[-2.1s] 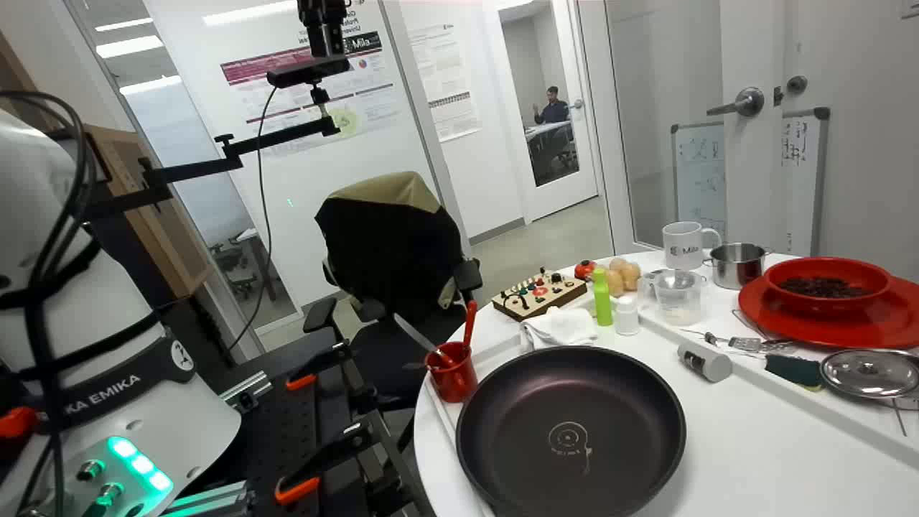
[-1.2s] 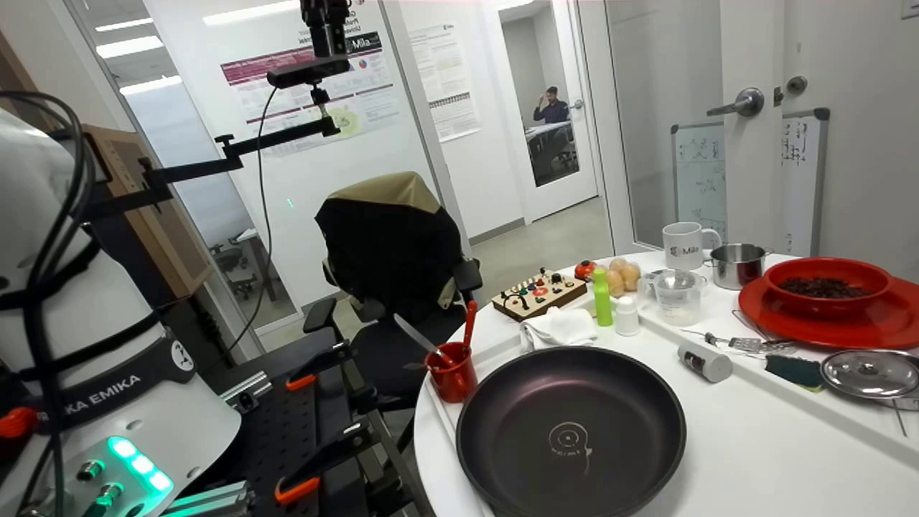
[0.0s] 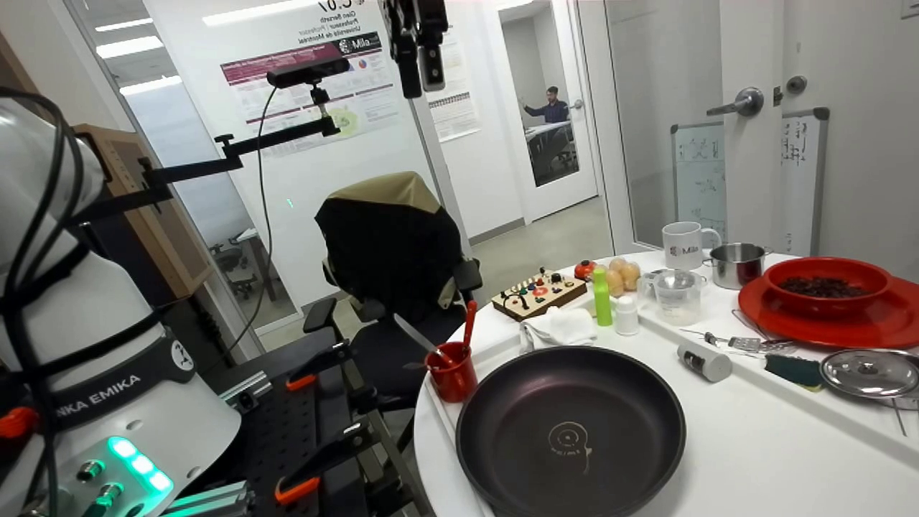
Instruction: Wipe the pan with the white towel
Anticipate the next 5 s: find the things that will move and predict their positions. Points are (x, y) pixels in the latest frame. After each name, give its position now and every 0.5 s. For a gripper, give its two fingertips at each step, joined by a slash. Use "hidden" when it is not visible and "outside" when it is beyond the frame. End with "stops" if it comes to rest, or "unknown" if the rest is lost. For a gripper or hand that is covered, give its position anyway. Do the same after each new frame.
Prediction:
gripper: (439, 91)/(418, 99) (443, 95)/(419, 104) (539, 144)/(494, 152) (661, 251)/(596, 235) (777, 395)/(691, 340) (802, 413)/(710, 354) outside/(691, 454) outside outside outside outside

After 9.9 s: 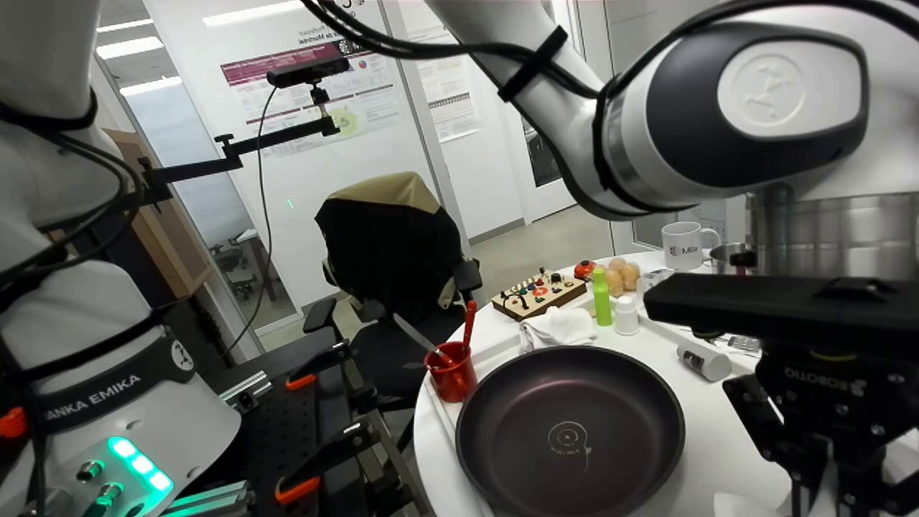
white towel: (818, 511) (707, 448) (636, 422) (627, 425) (616, 422) (606, 419) (596, 416) (587, 412) (556, 410) (523, 410) (503, 417)
gripper: outside (725, 445)/(706, 438) (649, 412)/(636, 409) (642, 415)/(629, 412) (628, 414)/(615, 410) (596, 406)/(585, 403) (597, 421)/(586, 418) (598, 407)/(588, 404) (583, 394)/(573, 391) (539, 386)/(530, 385) (506, 409)/(496, 408)

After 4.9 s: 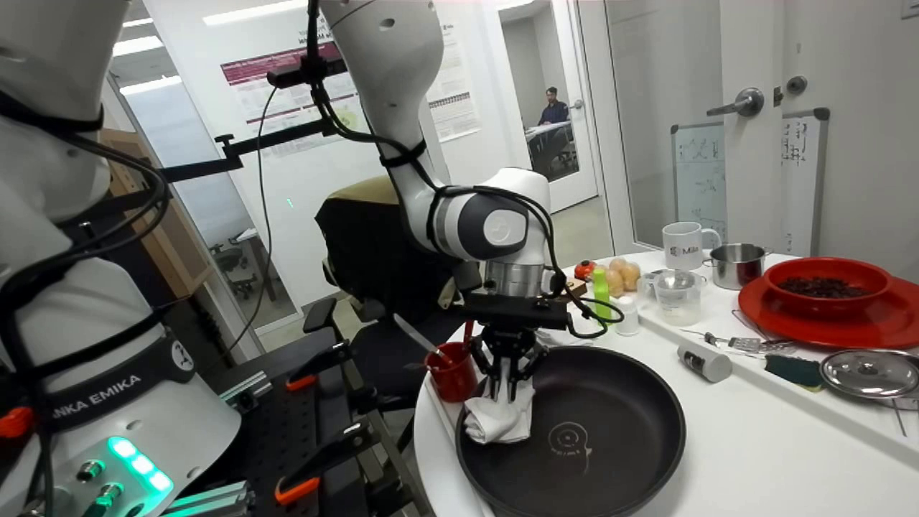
white towel: (500, 409) (514, 437) (528, 464) (543, 483) (560, 483) (519, 460) (511, 457) (540, 470) (575, 471) (589, 476) (605, 482)
gripper: (510, 400)/(501, 399) (505, 433)/(495, 431) (525, 462)/(513, 459) (568, 487)/(556, 484) (575, 486)/(562, 482) (529, 448)/(518, 447) (521, 447)/(510, 446) (555, 465)/(543, 463) (600, 463)/(587, 460) (602, 463)/(589, 461) (624, 489)/(611, 486)

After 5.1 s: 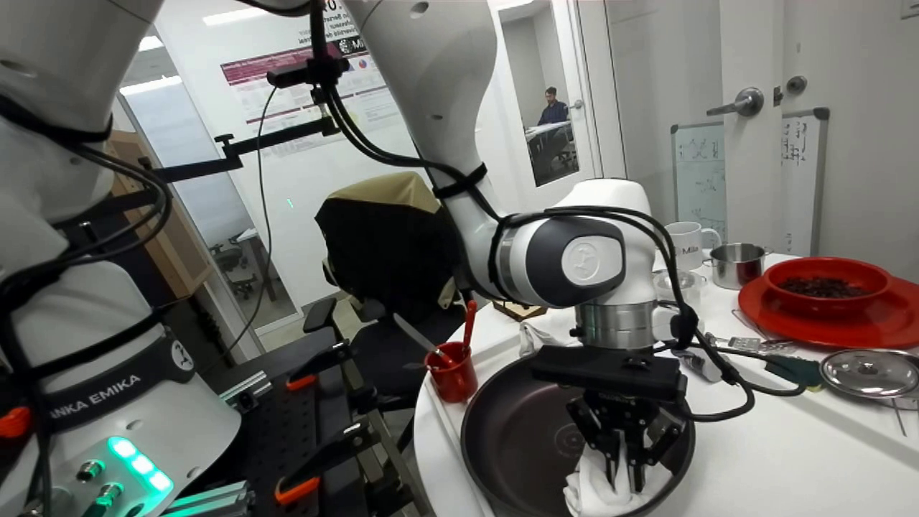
white towel: (613, 483) (642, 466) (639, 435) (630, 421) (613, 410) (583, 408) (547, 423) (538, 438) (561, 465) (609, 464) (605, 465)
gripper: (635, 491)/(622, 487) (663, 474)/(651, 470) (654, 438)/(642, 436) (643, 423)/(633, 422) (626, 408)/(616, 407) (594, 405)/(585, 405) (557, 418)/(547, 418) (547, 432)/(537, 432) (578, 462)/(566, 461) (627, 463)/(614, 462) (621, 463)/(608, 462)

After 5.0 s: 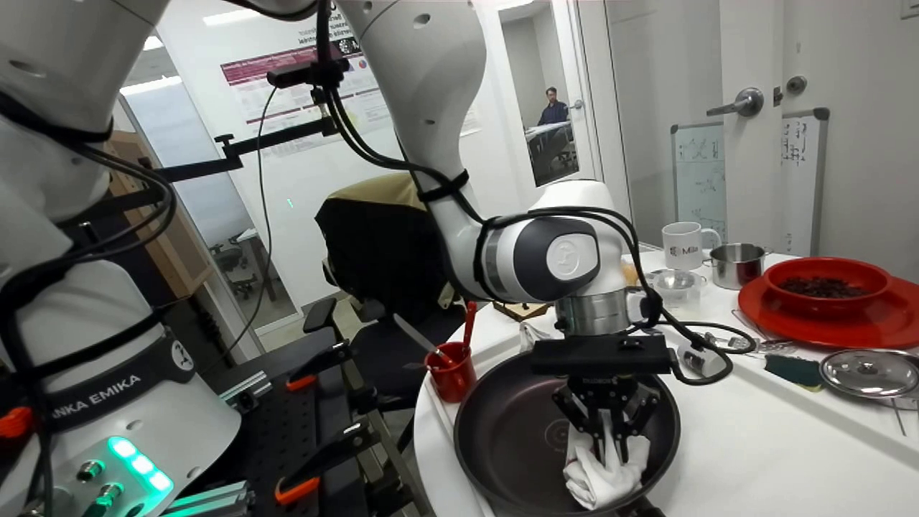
white towel: (605, 465) (567, 470) (540, 463) (518, 451) (514, 431) (531, 399) (585, 395) (631, 400) (646, 408) (677, 363) (724, 326)
black frying pan: (567, 434) (567, 434) (567, 433) (566, 431) (562, 423) (567, 412) (569, 412) (575, 412) (583, 412) stops
gripper: (621, 463)/(608, 462) (583, 469)/(571, 469) (551, 463)/(541, 464) (532, 450)/(522, 452) (526, 430)/(517, 432) (541, 393)/(532, 395) (592, 377)/(583, 378) (648, 393)/(638, 395) (654, 409)/(643, 409) (684, 347)/(671, 347) (776, 318)/(758, 317)

